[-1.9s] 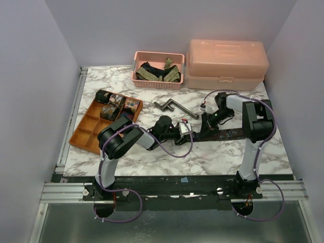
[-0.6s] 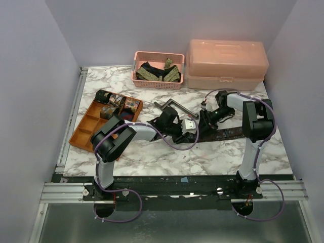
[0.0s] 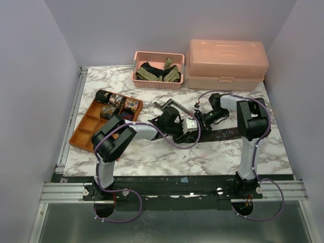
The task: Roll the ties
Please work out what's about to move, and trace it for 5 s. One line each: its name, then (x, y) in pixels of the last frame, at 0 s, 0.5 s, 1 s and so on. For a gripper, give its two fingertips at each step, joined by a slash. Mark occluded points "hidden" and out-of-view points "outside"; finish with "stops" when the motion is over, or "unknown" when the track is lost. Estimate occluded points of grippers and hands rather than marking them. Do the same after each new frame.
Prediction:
robot's left gripper: (188, 136)/(188, 140) (188, 135)/(189, 141) (191, 133)/(193, 142) (191, 135)/(193, 140) (191, 135)/(192, 140) (191, 135)/(192, 140) (193, 134)/(194, 140) (194, 134)/(195, 139) (193, 135)/(194, 140) (191, 132)/(193, 142) (194, 132)/(198, 143)
robot's right gripper: (191, 136)/(194, 138) (192, 137)/(193, 137) (195, 138)/(195, 138) (195, 137)/(197, 137) (193, 132)/(196, 134) (194, 136)/(194, 136) (196, 136)/(196, 136) (197, 134)/(201, 137) (196, 134)/(199, 136) (199, 137)/(199, 137) (203, 138)/(203, 138)

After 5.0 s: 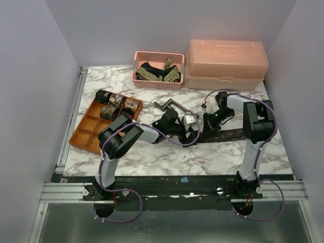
robot's left gripper: (194, 132)/(198, 143) (199, 134)/(200, 140) (193, 134)/(195, 140) (194, 135)/(195, 140) (193, 133)/(195, 141) (199, 133)/(201, 142) (194, 134)/(195, 139) (192, 132)/(193, 137) (192, 132)/(193, 137) (192, 132)/(193, 137) (193, 130)/(195, 140)
robot's right gripper: (203, 138)/(203, 138) (201, 138)/(201, 138) (200, 128)/(204, 130) (195, 135)/(196, 135) (199, 137)/(199, 137) (202, 139)/(202, 139) (198, 133)/(199, 134) (196, 130)/(201, 132) (196, 128)/(201, 131) (197, 133)/(197, 133) (201, 137)/(201, 137)

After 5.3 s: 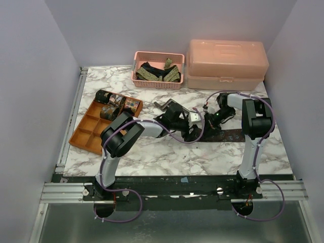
dark floral tie: (221, 136) (220, 135) (220, 135) (221, 133) (220, 133) (219, 133) (218, 132) (218, 132) (218, 133) (216, 135) (214, 138)
robot's right gripper: (203, 138)/(203, 138) (203, 137)/(204, 137) (206, 133)/(209, 135) (201, 129)/(205, 132) (200, 134)/(200, 134) (203, 134)/(203, 134) (201, 133)/(204, 135) (197, 131)/(200, 133) (202, 132)/(202, 132) (205, 135)/(205, 135) (208, 130)/(209, 130)

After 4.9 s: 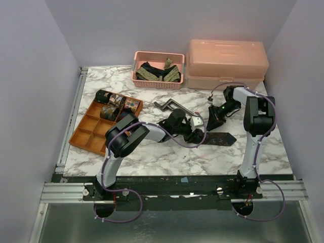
dark floral tie: (214, 139) (212, 134) (208, 131) stops
robot's left gripper: (199, 133)/(201, 139) (198, 131)/(200, 136) (197, 130)/(199, 136) (193, 134)/(194, 139) (192, 134)/(193, 139) (192, 134)/(193, 139) (192, 134)/(193, 139) (192, 134)/(193, 140) (194, 132)/(195, 141) (197, 133)/(198, 140) (195, 132)/(196, 137)
robot's right gripper: (207, 130)/(208, 130) (208, 140)/(208, 140) (207, 137)/(207, 137) (206, 133)/(208, 134) (208, 133)/(210, 134) (203, 126)/(208, 129) (193, 131)/(196, 134) (195, 136)/(195, 136) (197, 137)/(197, 137) (199, 138)/(200, 138) (198, 133)/(203, 135)

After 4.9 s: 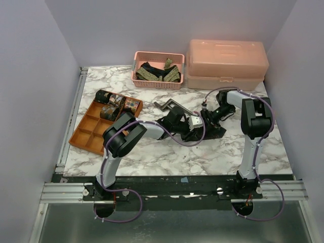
dark floral tie: (209, 133) (207, 131) (205, 131) (205, 132) (206, 132) (206, 133) (206, 134) (205, 133) (204, 132) (202, 132) (200, 133)
robot's right gripper: (199, 134)/(204, 137) (198, 134)/(198, 134) (201, 134)/(202, 134) (201, 133)/(204, 135) (197, 130)/(203, 133) (200, 134)/(200, 134) (203, 137)/(203, 137) (203, 131)/(209, 133) (201, 132)/(203, 133) (206, 137)/(206, 137) (204, 134)/(209, 136)

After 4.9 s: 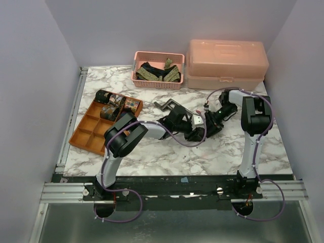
dark floral tie: (201, 133) (193, 133) (191, 134) (191, 134) (191, 135) (190, 135) (188, 134) (187, 132) (188, 118) (180, 112) (177, 111)
robot's left gripper: (200, 132)/(201, 138) (194, 131)/(195, 137) (193, 132)/(194, 138) (193, 133)/(194, 138) (192, 132)/(193, 140) (185, 127)/(188, 142) (191, 127)/(194, 142) (190, 127)/(193, 142) (159, 101)/(169, 112) (157, 109)/(165, 109) (172, 114)/(178, 114)
robot's right gripper: (205, 136)/(208, 137) (202, 127)/(208, 131) (194, 130)/(197, 133) (193, 132)/(196, 136) (195, 136)/(195, 136) (196, 135)/(196, 135) (194, 135)/(194, 135) (192, 132)/(192, 132) (192, 119)/(192, 119) (185, 113)/(185, 113) (182, 113)/(182, 113)

